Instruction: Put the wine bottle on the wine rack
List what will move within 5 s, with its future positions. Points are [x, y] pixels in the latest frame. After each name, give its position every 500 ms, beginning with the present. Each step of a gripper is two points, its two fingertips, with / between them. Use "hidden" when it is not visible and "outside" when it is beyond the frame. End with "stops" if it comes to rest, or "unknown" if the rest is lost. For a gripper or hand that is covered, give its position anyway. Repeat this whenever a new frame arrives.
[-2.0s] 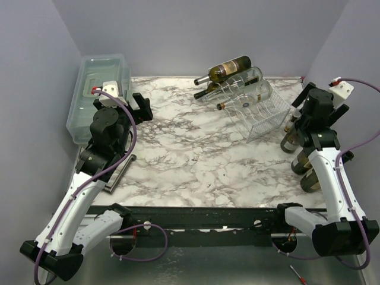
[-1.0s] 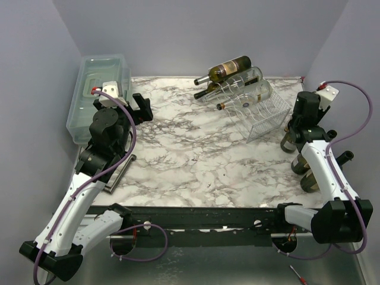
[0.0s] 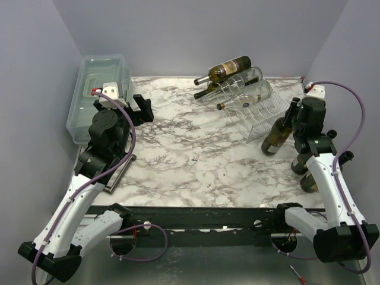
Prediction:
dark wine bottle with brown label: [281, 131] [238, 139] [209, 132] [191, 116] [194, 112] [194, 112] [200, 110] [209, 106] [220, 102] [225, 100] [228, 100]
robot's left gripper: [124, 102]/[149, 99] [123, 102]/[148, 99] [101, 107]/[126, 98] [77, 115]/[100, 99] [73, 117]/[96, 101] stops
robot's right gripper: [287, 112]/[294, 113] [237, 121]/[242, 118] [193, 128]/[196, 123] [178, 114]/[181, 109] [172, 118]/[173, 113] [171, 122]/[170, 117] [177, 120]/[177, 115] [186, 114]/[186, 110] [197, 110]/[197, 106] [204, 107]/[204, 103] [208, 106]/[208, 103]

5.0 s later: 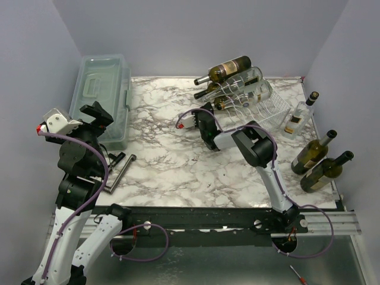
robot's left gripper: [73, 118]/[96, 101] [73, 117]/[96, 101] [73, 117]/[96, 101] [74, 117]/[97, 101] [86, 111]/[110, 98] [97, 107]/[121, 97] [101, 107]/[125, 98] [103, 106]/[127, 98] [103, 106]/[128, 98] stops
robot's right gripper: [208, 106]/[208, 103] [210, 112]/[210, 104] [206, 126]/[206, 111] [201, 137]/[204, 121] [218, 94]/[241, 86] [273, 83]/[295, 91] [289, 77]/[310, 88] [309, 79]/[329, 92] [303, 86]/[322, 97] [305, 92]/[321, 101] [308, 96]/[316, 100]

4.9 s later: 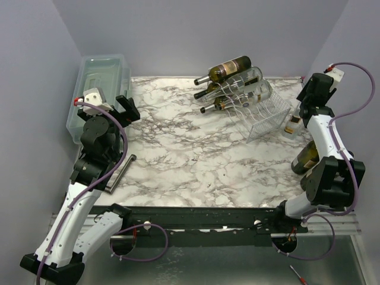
clear bottle with gold label: [299, 117] [298, 119] [289, 124] [265, 134] [236, 146] hidden [199, 131] [200, 128] [203, 124] [208, 124] [213, 123]
robot's left gripper: [106, 106]/[131, 98] [106, 106]/[131, 98] [107, 106]/[132, 98] [108, 106]/[133, 98] [110, 105]/[135, 98] [108, 106]/[133, 98] [91, 109]/[116, 98] stops
robot's right gripper: [308, 95]/[317, 100] [310, 101]/[316, 103] [301, 105]/[306, 107] [276, 111]/[281, 113] [235, 125]/[240, 124] [187, 133]/[191, 128] [179, 127]/[182, 122] [179, 126]/[180, 121] [179, 128]/[179, 123] [190, 128]/[190, 123] [195, 126]/[195, 122]

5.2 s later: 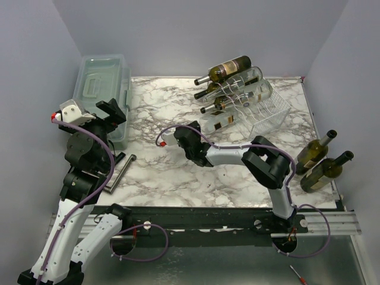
clear bottle with gold label: [215, 123] [221, 122] [227, 121] [234, 119] [240, 116] stops
robot's left gripper: [89, 110]/[114, 98] [90, 110]/[115, 99] [91, 110]/[115, 99] [91, 110]/[116, 99] [91, 110]/[116, 99] [92, 110]/[116, 99] [92, 110]/[116, 99] [92, 110]/[116, 99] [92, 110]/[117, 99] [96, 109]/[121, 98] [99, 108]/[123, 98]
robot's right gripper: [195, 125]/[195, 121] [200, 123]/[200, 119] [209, 119]/[210, 114] [215, 122]/[215, 118] [222, 119]/[222, 115] [225, 117]/[225, 113] [226, 122]/[226, 111] [225, 131]/[225, 115] [215, 142]/[217, 124] [215, 119]/[234, 105] [236, 103]/[260, 100]

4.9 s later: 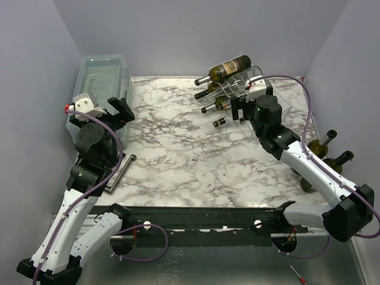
olive green wine bottle: [312, 153] [312, 153] [312, 153] [312, 153] [312, 153] [312, 153] [312, 153] [309, 152] [294, 146] [279, 140] [245, 143]
robot's left gripper: [98, 108]/[123, 98] [99, 108]/[124, 98] [103, 107]/[128, 98] [111, 106]/[135, 99] [112, 107]/[136, 100] stops
robot's right gripper: [234, 104]/[257, 98] [271, 94]/[294, 102] [305, 91]/[325, 107] [324, 98]/[343, 118] [325, 108]/[344, 128] [324, 117]/[343, 137] [318, 125]/[335, 143] [315, 128]/[329, 142] [309, 128]/[315, 131] [290, 122]/[294, 123] [239, 131]/[243, 129]

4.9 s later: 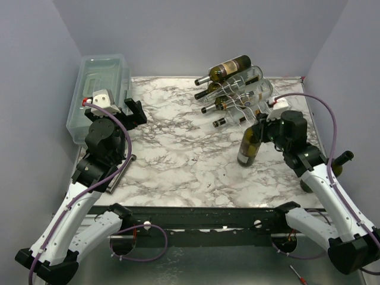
olive green wine bottle: [251, 143] [220, 145] hidden [221, 134] [228, 130] [237, 128] [245, 125] [252, 121] [255, 119] stops
robot's left gripper: [113, 107]/[139, 101] [111, 107]/[137, 101] [105, 108]/[131, 101] stops
robot's right gripper: [253, 127]/[257, 126] [203, 135]/[206, 132] [195, 140]/[197, 135] [199, 139]/[200, 134] [207, 136]/[207, 132] [217, 138]/[217, 134] [229, 136]/[228, 132] [235, 132]/[234, 128] [237, 131]/[236, 128] [239, 132]/[238, 124] [236, 133]/[236, 120]

